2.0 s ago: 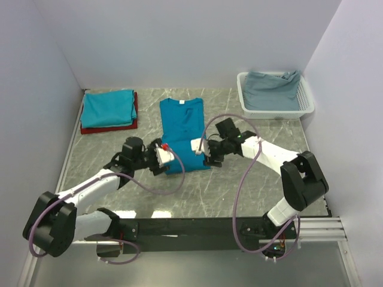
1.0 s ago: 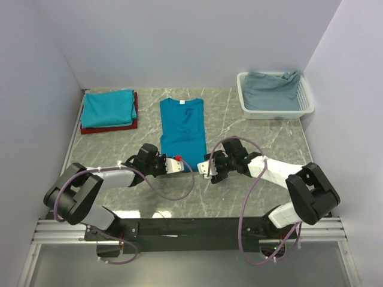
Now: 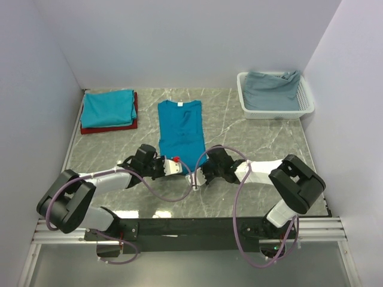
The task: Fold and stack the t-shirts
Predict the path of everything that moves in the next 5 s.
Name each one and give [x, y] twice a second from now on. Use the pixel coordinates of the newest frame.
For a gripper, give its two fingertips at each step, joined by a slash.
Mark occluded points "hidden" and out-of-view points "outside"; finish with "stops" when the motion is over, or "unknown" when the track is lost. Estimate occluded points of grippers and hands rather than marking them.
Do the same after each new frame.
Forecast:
dark teal t-shirt: [182, 138] [188, 149] [189, 147] [188, 141] [188, 135] [190, 133] stops
robot's left gripper: [168, 168]/[168, 169] [175, 183]/[175, 184] [172, 164]/[172, 165] [170, 130]/[170, 131] [172, 118]/[172, 119] [172, 110]/[176, 116] [144, 90]/[161, 96] [157, 121]/[172, 120] [163, 119]/[174, 117] [180, 115]/[183, 115] [174, 112]/[180, 110]
robot's right gripper: [201, 167]/[201, 167] [208, 187]/[208, 187] [211, 161]/[211, 161] [201, 124]/[201, 124] [204, 117]/[204, 117] [206, 115]/[207, 114] [209, 118]/[214, 113] [205, 127]/[214, 124] [208, 126]/[210, 126] stops

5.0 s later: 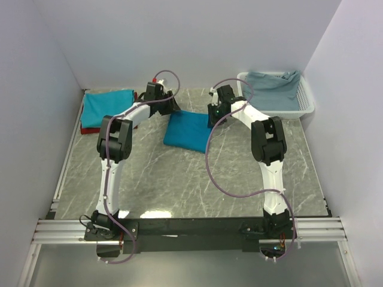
dark teal t-shirt: [189, 131] [189, 131] [189, 131] [186, 129] [183, 127] [180, 126] [153, 114] [140, 108] [131, 104] [124, 96] [119, 89]
robot's left gripper: [174, 112]/[180, 110] [162, 115]/[176, 113] [165, 118]/[179, 116] [173, 119]/[185, 116] [184, 123]/[185, 123] [173, 115]/[173, 115] [149, 101]/[149, 101] [137, 92]/[137, 92] [129, 85]/[129, 85] [120, 78]/[120, 78] [115, 73]/[115, 73]
robot's right gripper: [209, 127]/[211, 127] [212, 120]/[217, 118] [218, 129]/[224, 119] [222, 136]/[227, 124] [225, 135]/[230, 123] [227, 135]/[231, 123] [227, 135]/[231, 124] [226, 136]/[231, 125] [226, 138]/[230, 127] stops

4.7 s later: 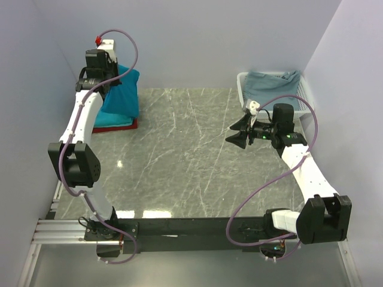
dark teal t-shirt: [121, 92] [117, 86] [115, 91] [112, 97] [110, 103] [108, 106] [104, 106] stops
robot's left gripper: [117, 76]/[117, 76] [113, 71]/[113, 71] [109, 75]/[109, 75] [106, 83]/[106, 83] [101, 87]/[101, 87] [94, 96]/[94, 96] [77, 102]/[91, 96] [65, 87]/[80, 78] [84, 79]/[84, 79] [88, 107]/[88, 107] [84, 95]/[85, 95]

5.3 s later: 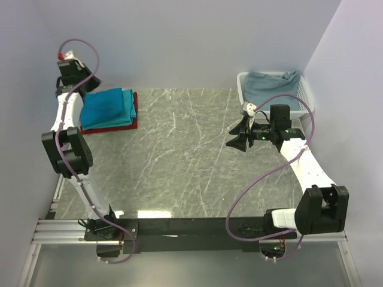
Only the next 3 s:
robot's left gripper: [99, 81]/[99, 81] [118, 112]/[118, 112] [115, 106]/[115, 106] [115, 107]/[115, 107] [115, 116]/[116, 115] [95, 86]/[106, 79] [104, 117]/[124, 114]
robot's right gripper: [226, 143]/[229, 133] [226, 143]/[229, 133] [226, 143]/[229, 132] [226, 143]/[229, 133] [226, 143]/[229, 133] [227, 143]/[230, 132] [247, 123]/[259, 113]

